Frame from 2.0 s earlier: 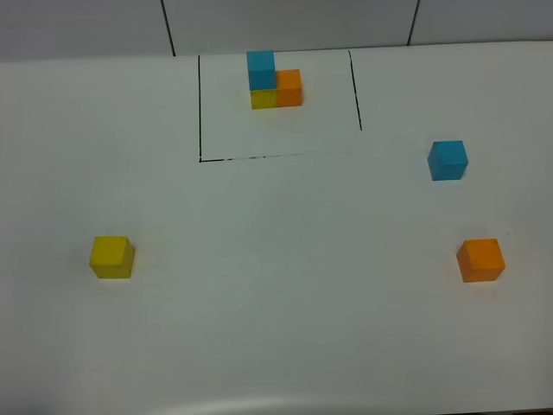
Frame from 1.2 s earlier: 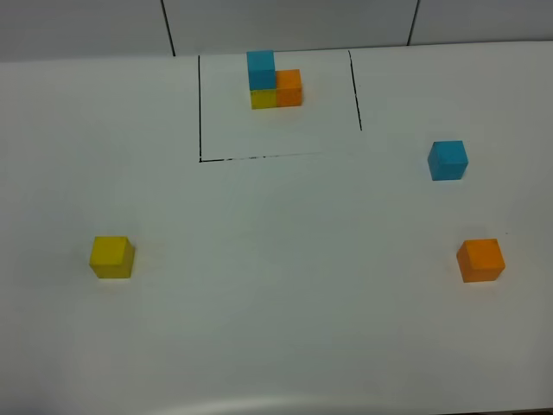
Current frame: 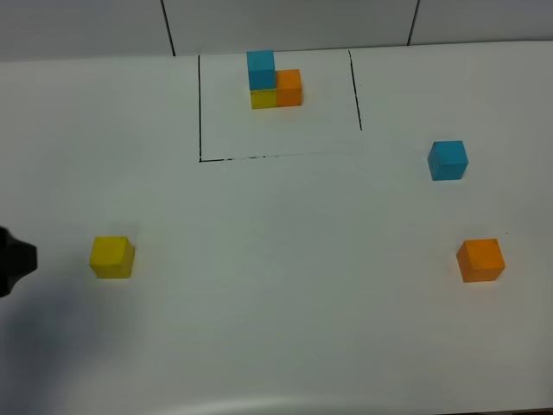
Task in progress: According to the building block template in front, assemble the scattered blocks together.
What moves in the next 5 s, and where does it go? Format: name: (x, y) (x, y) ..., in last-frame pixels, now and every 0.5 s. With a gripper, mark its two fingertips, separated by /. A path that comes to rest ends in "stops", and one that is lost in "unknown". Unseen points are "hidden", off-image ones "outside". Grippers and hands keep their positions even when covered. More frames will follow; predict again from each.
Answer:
yellow block: (112, 257) (112, 257) (112, 257) (112, 257) (119, 253) (177, 233) (249, 190) (286, 184) (293, 195) (292, 201) (292, 202)
left gripper: (31, 270)/(3, 295) (102, 264)/(18, 267) (127, 261)/(48, 261) (126, 271)/(66, 271) (125, 274)/(93, 271) (175, 255)/(155, 245) (243, 202)/(237, 180) (279, 194)/(277, 172) (287, 202)/(285, 181) (288, 208)/(285, 187) (283, 220)/(279, 185)

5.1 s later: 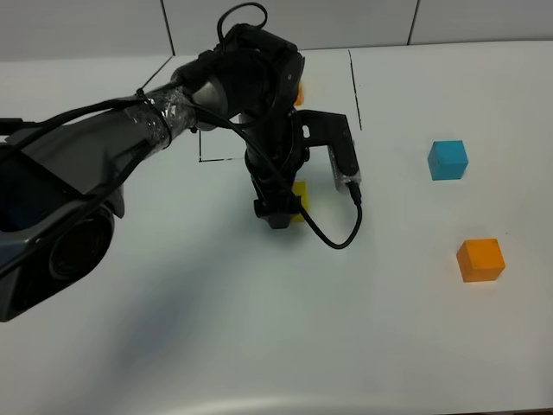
left gripper: (282, 222)/(278, 184) (278, 158)/(258, 140) (181, 118)/(110, 85) (59, 118)/(0, 106) (12, 177)/(0, 169) outside outside outside outside outside outside

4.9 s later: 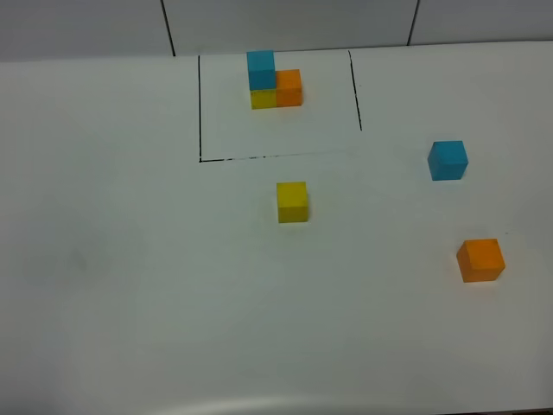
orange block: (480, 260) (480, 260) (480, 260) (480, 260) (480, 260) (480, 260) (459, 242) (414, 203) (355, 199) (336, 201) (329, 200)
right gripper: outside outside outside (500, 272)/(534, 276) (460, 268)/(488, 269) (455, 266)/(477, 265) (441, 249)/(457, 253) (407, 199)/(413, 219) (353, 190)/(359, 212) (336, 192)/(342, 215) (329, 192)/(335, 215)

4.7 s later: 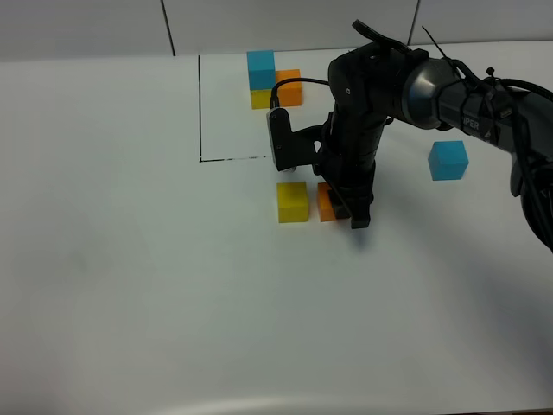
orange block: (334, 201) (325, 200) stops
blue block: (448, 160) (448, 160) (448, 160) (448, 160) (448, 160) (448, 160) (448, 160) (448, 160) (449, 160) (434, 159) (385, 155)
right gripper: (334, 193)/(340, 216) (326, 192)/(331, 215) (322, 191)/(327, 214) (323, 190)/(329, 219) (337, 179)/(346, 210) (386, 156)/(414, 159) (431, 144)/(484, 126) (426, 155)/(479, 144) (431, 163)/(473, 152) (423, 163)/(452, 159) (376, 154)/(392, 168)

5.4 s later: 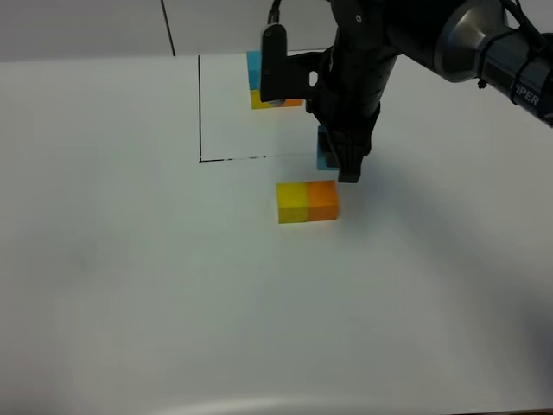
blue block: (334, 148) (303, 164) (291, 171) (289, 176) (290, 181) (291, 181) (291, 182) (292, 185) (292, 189) stops
right gripper: (327, 142)/(333, 165) (301, 156)/(306, 180) (288, 162)/(293, 185) (285, 167)/(289, 190) (286, 172)/(291, 195) (287, 172)/(292, 195) (288, 173)/(293, 196) (289, 175)/(294, 199) (289, 180)/(294, 203) (289, 180)/(294, 204) (308, 165)/(319, 180)

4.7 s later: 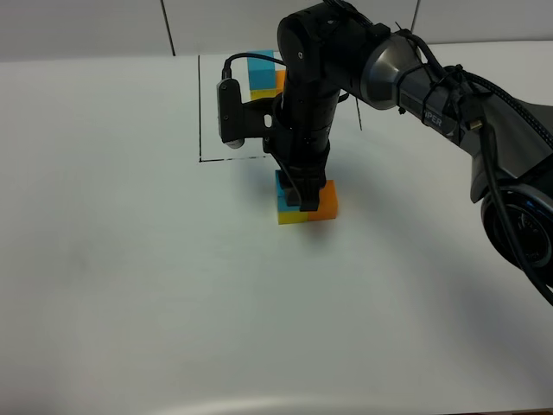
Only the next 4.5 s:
right gripper: (289, 180)/(295, 204) (322, 154)/(338, 161) (366, 154)/(390, 149) (425, 164)/(449, 165) (455, 127)/(478, 140) outside outside outside outside outside

